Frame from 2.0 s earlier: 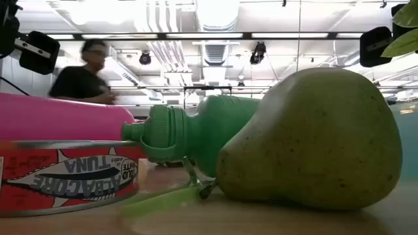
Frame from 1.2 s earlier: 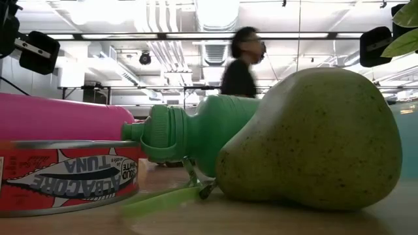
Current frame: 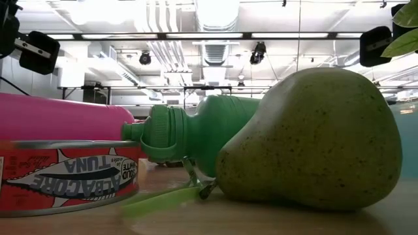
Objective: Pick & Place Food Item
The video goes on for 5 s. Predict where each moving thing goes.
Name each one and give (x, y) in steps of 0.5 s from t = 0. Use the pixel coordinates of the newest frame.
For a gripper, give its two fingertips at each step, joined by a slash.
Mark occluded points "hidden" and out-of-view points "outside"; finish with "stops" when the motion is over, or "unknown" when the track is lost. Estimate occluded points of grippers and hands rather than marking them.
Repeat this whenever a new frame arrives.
robot's right gripper: (399, 8)/(399, 8) (392, 12)/(392, 12) outside outside outside outside (256, 3)/(256, 3) (248, 3)/(248, 3) (223, 1)/(222, 5) outside/(175, 27) (163, 41)/(162, 65)

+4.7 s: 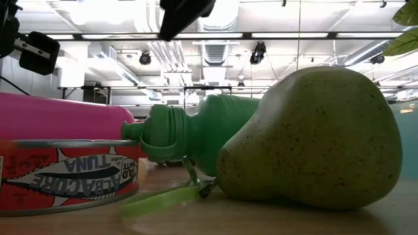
green water bottle: (217, 135) (217, 135) (217, 135) (218, 135) (219, 135) (218, 135) (217, 136) (217, 136) (219, 136) (220, 136) (213, 115)
robot's right gripper: (167, 14)/(165, 41) (162, 63)/(162, 81) (149, 94)/(153, 108) (150, 121)/(156, 130) (161, 133)/(164, 137) (173, 138)/(165, 138) (169, 151)/(160, 146) (171, 151)/(160, 146) (184, 157)/(167, 149) (181, 156)/(166, 149) (178, 155)/(166, 150)

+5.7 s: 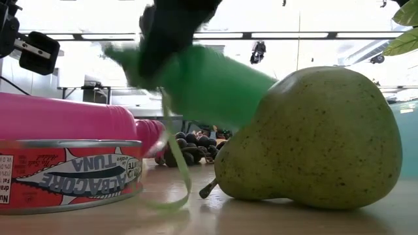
green water bottle: (204, 86) (190, 36) (189, 18) (207, 47) (225, 75) (209, 80) (221, 87) (226, 90) (232, 92) (234, 94) (235, 96)
robot's right gripper: (140, 66)/(138, 77) outside outside outside outside/(197, 17) outside/(190, 24) (203, 6)/(202, 32) (211, 12)/(208, 36) (215, 16)/(212, 39) (221, 21)/(216, 43) (224, 18)/(217, 44)

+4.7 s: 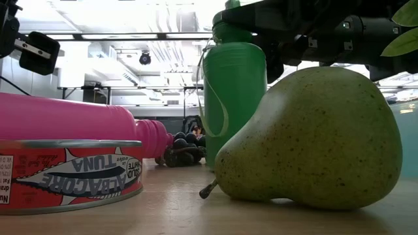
robot's right gripper: (222, 21)/(217, 43) (224, 18)/(217, 45) (224, 18)/(217, 45) (223, 16)/(217, 45) outside/(219, 34) outside/(229, 3) outside outside outside/(224, 12) (231, 1)/(229, 36) (229, 11)/(227, 44)

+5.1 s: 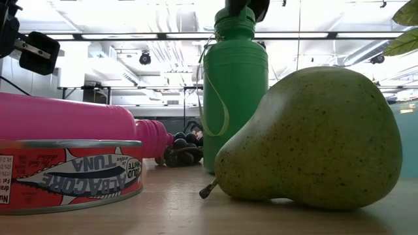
green water bottle: (236, 95) (235, 96) (234, 96) (234, 96) (234, 96) (234, 95) (234, 95) (246, 70) (266, 31) (290, 42) (308, 63)
robot's right gripper: (234, 19)/(231, 49) (238, 34)/(235, 59) (227, 19)/(226, 48) (226, 21)/(225, 48) (224, 29)/(224, 46) (225, 30)/(225, 45) (224, 31)/(225, 45) outside/(230, 11) outside (288, 13)/(297, 17) (304, 38)/(316, 40)

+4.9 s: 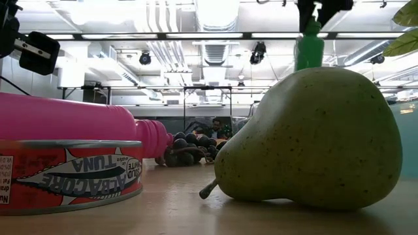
green water bottle: (308, 57) (308, 83) (313, 103) (310, 116) (307, 121) hidden hidden hidden hidden hidden hidden
robot's right gripper: (301, 34)/(313, 36) (300, 58)/(312, 60) (310, 81)/(322, 81) (306, 95)/(319, 94) (303, 103)/(315, 102) (302, 103)/(314, 102) (303, 103)/(315, 102) (302, 103)/(317, 102) (303, 103)/(322, 101) (303, 100)/(322, 98) (293, 57)/(310, 64)

